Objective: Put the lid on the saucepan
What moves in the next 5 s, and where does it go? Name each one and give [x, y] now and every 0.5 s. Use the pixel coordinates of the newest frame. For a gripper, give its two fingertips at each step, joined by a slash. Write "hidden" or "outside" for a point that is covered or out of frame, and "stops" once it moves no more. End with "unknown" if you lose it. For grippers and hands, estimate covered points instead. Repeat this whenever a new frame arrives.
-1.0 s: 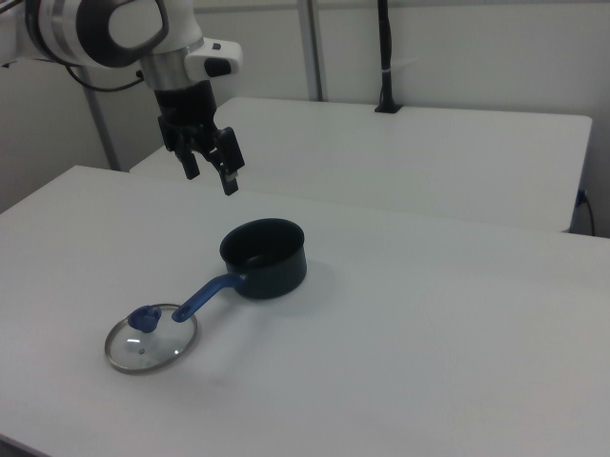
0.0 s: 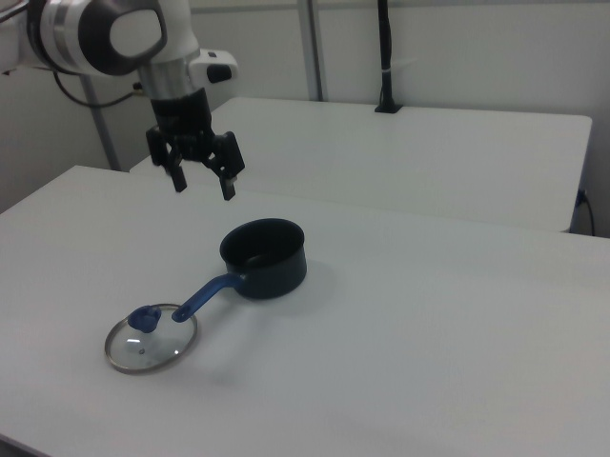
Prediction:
glass lid with blue knob: [151, 337] [151, 337] [151, 337] [151, 337] [149, 336] [148, 325] [159, 286] [187, 245] [216, 204] [230, 210] [243, 218]
gripper: [230, 196]/[186, 190] [175, 255]/[128, 251] [154, 299]/[114, 294] [168, 314]/[133, 305] [157, 326]/[123, 318] [156, 320]/[132, 314] [162, 286]/[138, 277] [181, 253]/[160, 237] [220, 209]/[201, 190] [258, 208]/[238, 193] [260, 218]/[238, 208]

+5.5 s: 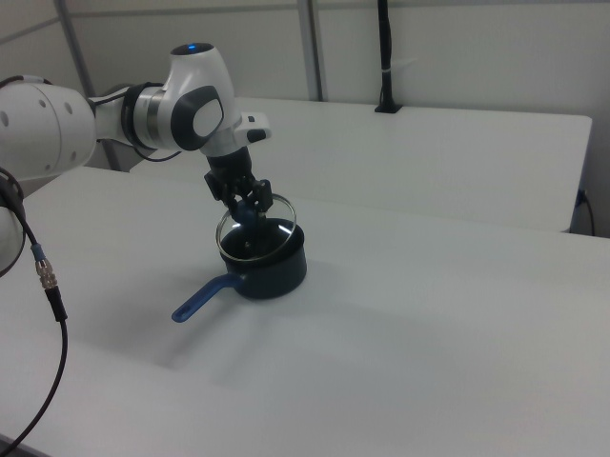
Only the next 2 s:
gripper: [262, 225]/[239, 219] [267, 222]/[234, 214] [257, 207]/[222, 200] [221, 186]/[185, 177] [215, 184]/[175, 178]

